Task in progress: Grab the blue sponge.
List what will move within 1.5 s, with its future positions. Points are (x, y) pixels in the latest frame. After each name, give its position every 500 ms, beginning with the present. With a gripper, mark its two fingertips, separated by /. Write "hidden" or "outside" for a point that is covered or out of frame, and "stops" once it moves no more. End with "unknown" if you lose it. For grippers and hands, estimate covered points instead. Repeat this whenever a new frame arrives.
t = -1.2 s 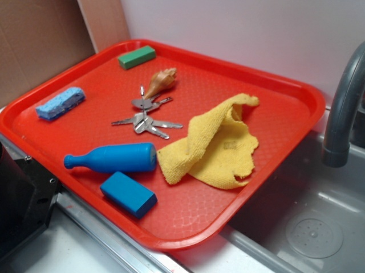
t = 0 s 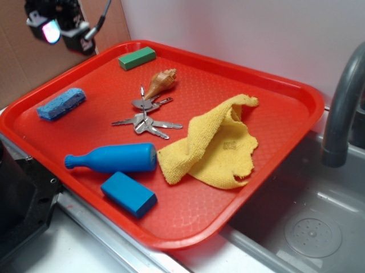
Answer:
blue sponge: (61, 104) (61, 104) (60, 101) (57, 96)
black robot gripper: (41, 39)/(78, 51) (36, 76)/(73, 87) (35, 98)/(68, 107) (39, 97)/(65, 106)

